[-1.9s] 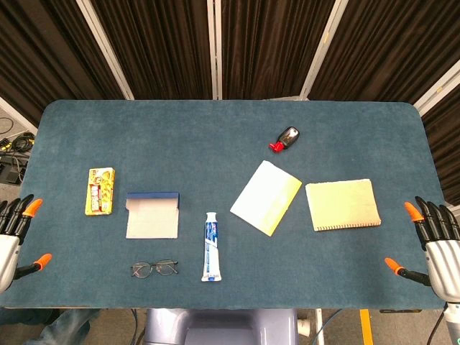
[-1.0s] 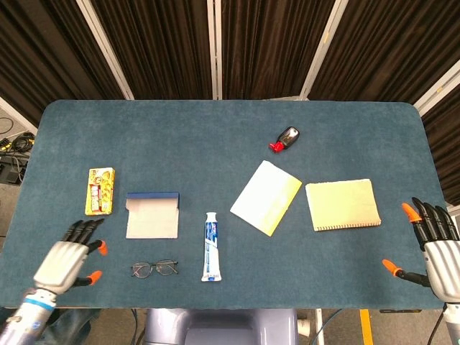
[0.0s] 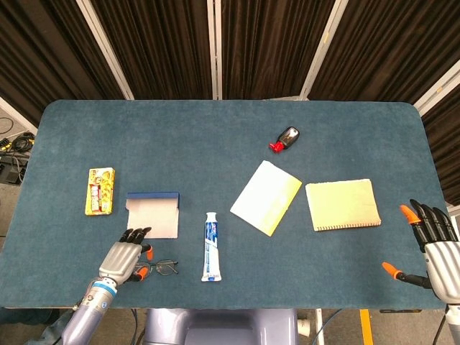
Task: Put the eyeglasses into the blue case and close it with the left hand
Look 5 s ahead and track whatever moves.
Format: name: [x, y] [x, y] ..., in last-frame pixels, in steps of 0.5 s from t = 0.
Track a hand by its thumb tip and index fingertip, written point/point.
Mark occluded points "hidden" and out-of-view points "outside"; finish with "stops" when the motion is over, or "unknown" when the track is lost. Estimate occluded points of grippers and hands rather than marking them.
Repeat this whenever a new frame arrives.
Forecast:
thin-framed eyeglasses: [155, 269] [155, 269] [154, 269] [153, 267] [152, 253] [154, 229] [152, 214] [152, 210] [152, 206] [152, 206] [155, 203]
left robot hand: [146, 269]/[150, 259] [150, 269]/[154, 260] [152, 269]/[155, 263] [152, 267]/[153, 263] [150, 253]/[151, 251] [152, 229]/[153, 226] [150, 213]/[152, 211] [150, 210]/[152, 205] [146, 210]/[151, 191] [146, 215]/[152, 172] [149, 208]/[155, 167]
right robot hand: [383, 264]/[401, 206] [384, 263]/[403, 205] [385, 262]/[404, 205] [385, 262]/[405, 205] [385, 261]/[404, 205] [382, 260]/[400, 204] [383, 259]/[399, 203] [383, 258]/[400, 202] [383, 258]/[401, 202] [384, 257]/[402, 201] [386, 252]/[405, 198]

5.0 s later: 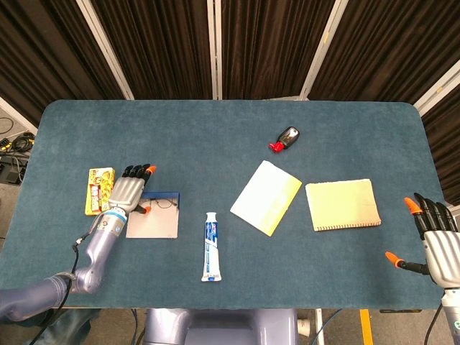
thin-framed eyeglasses: [155, 203] [154, 202] [154, 202] [154, 202] [154, 202] [154, 202] [154, 202] [154, 202] [154, 202] [154, 195] [154, 193]
blue glasses case: [152, 215] [152, 215] [152, 215] [152, 215] [152, 215] [152, 215] [152, 215] [152, 214] [152, 214] [153, 205] [154, 201]
left robot hand: [149, 208]/[155, 167] [149, 200]/[154, 160] [139, 224]/[149, 183] [135, 243]/[147, 208] [144, 243]/[154, 216] [151, 240]/[159, 214] [153, 239]/[161, 213] [154, 239]/[161, 215] [153, 239]/[161, 215] [152, 228]/[159, 211] [152, 220]/[157, 203]

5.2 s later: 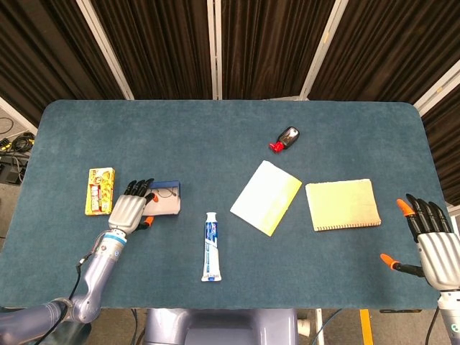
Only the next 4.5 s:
thin-framed eyeglasses: [154, 193] [155, 196] [153, 213] [148, 228] [152, 227] hidden hidden hidden hidden hidden
blue glasses case: [154, 199] [154, 202] [152, 217] [148, 229] [153, 228] [153, 225] stops
left robot hand: [152, 216]/[157, 201] [151, 221]/[152, 216] [139, 232]/[141, 227] [134, 238]/[136, 234] [144, 228]/[145, 224] [147, 223]/[149, 200] [147, 222]/[151, 179] [142, 232]/[152, 192] [149, 233]/[158, 206] [146, 234]/[155, 200]

